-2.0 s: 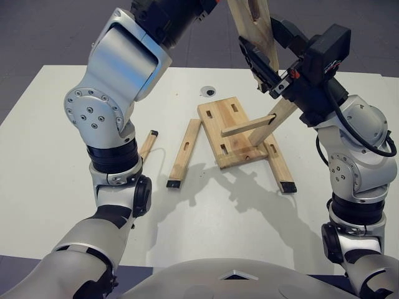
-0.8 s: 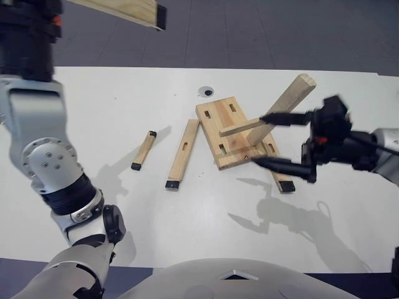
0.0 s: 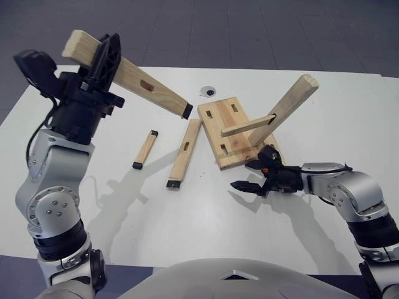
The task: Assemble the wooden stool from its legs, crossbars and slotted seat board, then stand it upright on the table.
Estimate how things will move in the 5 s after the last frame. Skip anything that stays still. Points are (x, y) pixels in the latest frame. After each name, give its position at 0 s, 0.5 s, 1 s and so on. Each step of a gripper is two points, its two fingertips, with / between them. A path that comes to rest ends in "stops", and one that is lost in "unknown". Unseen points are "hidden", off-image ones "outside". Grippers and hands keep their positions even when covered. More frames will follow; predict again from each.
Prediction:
slotted wooden seat board: (231, 131) (225, 127) (224, 125) (223, 125) (221, 125) (221, 126) (218, 127) (221, 127) (223, 127) stops
wooden stool leg: (283, 110) (271, 107) (268, 106) (267, 106) (263, 108) (261, 110) (256, 113) stops
wooden stool leg: (127, 75) (151, 103) (162, 107) (179, 110) (178, 113) (175, 115) (178, 110) (185, 109) (187, 109) (189, 109) (191, 109)
short wooden crossbar: (248, 126) (236, 119) (232, 118) (232, 118) (227, 118) (224, 119) (220, 120) (222, 118) (222, 115) (222, 113) (221, 111)
left gripper: (104, 37)/(117, 34) (131, 74)/(142, 71) (141, 81)/(151, 76) (161, 84)/(171, 79) (162, 88)/(172, 84) (156, 92)/(167, 88) (164, 86)/(175, 83) (173, 87)/(185, 84) (175, 87)/(187, 85) (178, 87)/(190, 85) (180, 87)/(192, 86)
right gripper: (231, 184)/(245, 164) (213, 173)/(230, 156) (228, 162)/(246, 147) (233, 156)/(254, 143) (232, 156)/(254, 144) (223, 161)/(246, 147) (219, 159)/(242, 147) (224, 153)/(247, 142) (209, 122)/(231, 95) (193, 91)/(215, 48) (182, 69)/(204, 16)

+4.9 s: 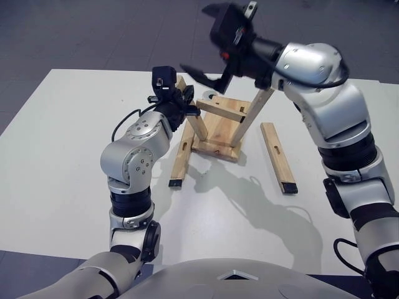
wooden stool leg: (255, 112) (254, 113) (253, 113) (252, 113) (253, 115) (254, 116) (255, 117) (258, 118) (261, 118) (261, 119) (268, 118)
wooden stool leg: (191, 108) (191, 109) (191, 110) (191, 111) (192, 111) (193, 110) (194, 110) (196, 110) (198, 110) (199, 111) (204, 110)
short wooden crossbar: (221, 111) (221, 111) (220, 112) (220, 112) (221, 114) (222, 115) (224, 116) (226, 118) (229, 120) (228, 121) (234, 121)
left gripper: (180, 87)/(192, 85) (180, 88)/(192, 86) (180, 89)/(192, 87) (180, 90)/(192, 88) (181, 89)/(193, 88) (182, 89)/(194, 88) (184, 89)/(195, 88) (186, 88)/(198, 87) (188, 88)/(200, 87) (190, 89)/(202, 88) (197, 96)/(211, 98)
right gripper: (181, 65)/(203, 10) (189, 84)/(207, 40) (198, 102)/(212, 71) (206, 120)/(217, 101) (208, 120)/(217, 104) (210, 120)/(218, 106) (212, 120)/(219, 105) (212, 121)/(220, 99) (212, 122)/(221, 93) (218, 99)/(241, 48) outside

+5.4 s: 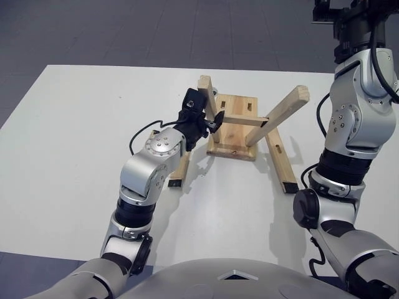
slotted wooden seat board: (234, 127) (235, 127) (236, 128) (237, 128) (239, 128) (244, 128) (244, 127) (237, 123) (235, 121) (239, 119) (243, 117)
wooden stool leg: (277, 116) (280, 115) (284, 115) (286, 115) (287, 116) (293, 116) (294, 112) (290, 99) (289, 90) (292, 86) (295, 80)
wooden stool leg: (210, 108) (213, 111) (216, 113) (218, 115) (220, 113) (225, 112) (230, 114) (237, 113) (247, 110) (260, 107) (273, 106)
short wooden crossbar: (242, 120) (244, 121) (247, 122) (249, 122) (251, 122) (256, 122) (260, 120) (263, 112) (268, 105) (276, 100) (285, 95)
left gripper: (205, 105)/(223, 111) (205, 96)/(242, 106) (189, 59)/(240, 68) (170, 50)/(218, 60) (181, 106)/(217, 124) (144, 41)/(194, 49) (177, 21)/(234, 31) outside outside (90, 0)/(136, 0) (92, 0)/(139, 0)
right gripper: outside outside (325, 0)/(374, 0) (323, 30)/(371, 30) (304, 84)/(350, 87) (326, 74)/(377, 78) (349, 62)/(397, 67) (356, 35)/(398, 43) (307, 46)/(346, 35) (242, 75)/(280, 36) (237, 67)/(277, 33)

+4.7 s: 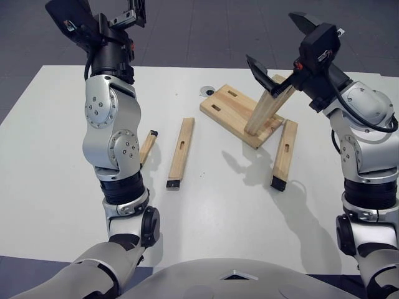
slotted wooden seat board: (242, 116) (243, 117) (246, 117) (246, 117) (241, 119) (236, 121) (232, 127) (230, 131) (230, 131) (235, 127) (238, 125)
wooden stool leg: (294, 81) (296, 79) (298, 78) (293, 76) (280, 70) (266, 65) (242, 64) (230, 65) (230, 65) (224, 65) (220, 64)
wooden stool leg: (270, 105) (276, 106) (282, 105) (286, 102) (288, 98) (291, 93) (284, 85) (279, 80) (279, 80) (275, 71) (272, 65)
short wooden crossbar: (282, 96) (286, 94) (290, 92) (289, 90) (282, 88) (275, 85) (260, 80) (252, 78) (252, 78) (248, 74) (245, 72)
left gripper: (90, 0)/(137, 0) (93, 0)/(140, 0) (95, 1)/(141, 0) (97, 5)/(141, 1) (101, 10)/(144, 3) (105, 15)/(147, 5) (108, 21)/(147, 11) (111, 26)/(149, 17) (115, 29)/(153, 21) (116, 35)/(152, 27) (112, 40)/(148, 32)
right gripper: (246, 55)/(289, 14) (231, 75)/(269, 45) (210, 94)/(240, 75) (193, 113)/(215, 97) (196, 127)/(215, 113) (199, 142)/(215, 129) (225, 152)/(235, 131) (222, 153)/(234, 130) (212, 162)/(228, 142) (228, 163)/(245, 144) (234, 151)/(249, 126)

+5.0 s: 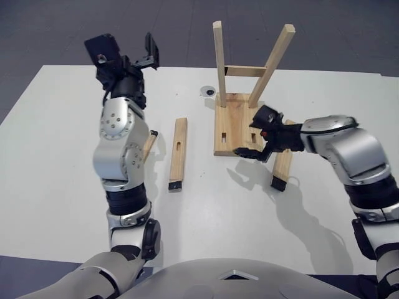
short wooden crossbar: (145, 150) (145, 150) (145, 150) (141, 148) (138, 105) (211, 45) (232, 38) (236, 44) (256, 54) (298, 89) (319, 116)
left gripper: (112, 40)/(148, 32) (119, 125)/(153, 129) (129, 148)/(156, 154) (133, 149)/(145, 152) (130, 109)/(142, 111) (196, 52)/(211, 63) (216, 44)/(231, 57) (221, 49)/(235, 61) (210, 50)/(231, 66) (150, 43)/(182, 41) (119, 39)/(157, 23)
right gripper: (234, 151)/(249, 126) (255, 49)/(292, 36) (271, 49)/(305, 48) (260, 52)/(294, 50) (314, 35)/(332, 38) (262, 6)/(288, 7) (241, 3)/(266, 1) (237, 7)/(256, 2) (256, 22)/(273, 17) (302, 65)/(315, 62) (325, 97)/(337, 97)

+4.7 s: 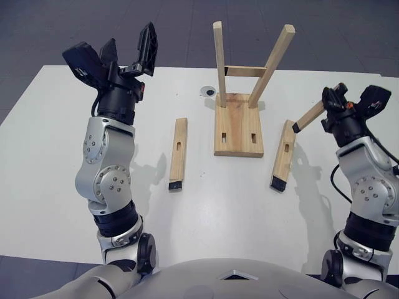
wooden stool leg: (284, 155) (287, 155) (289, 156) (292, 155) (296, 155) (299, 154) (311, 152) (317, 152) stops
short wooden crossbar: (319, 108) (319, 121) (318, 134) (317, 135) (316, 134) (315, 133) (326, 131) (334, 131) (337, 131) stops
left gripper: (113, 39)/(151, 22) (123, 40)/(161, 24) (133, 41)/(171, 25) (135, 40)/(174, 23) (136, 37)/(175, 21) (136, 35)/(176, 19) (133, 37)/(173, 20) (133, 29)/(174, 12) (131, 25)/(172, 6) (127, 24)/(168, 5) (125, 28)/(167, 12)
right gripper: (325, 88)/(337, 87) (326, 103)/(337, 103) (326, 118)/(337, 118) (324, 120)/(334, 120) (321, 118)/(331, 118) (317, 116)/(327, 116) (329, 114)/(339, 113) (323, 128)/(337, 131) (326, 109)/(353, 114) (337, 66)/(384, 72) (343, 68)/(392, 74)

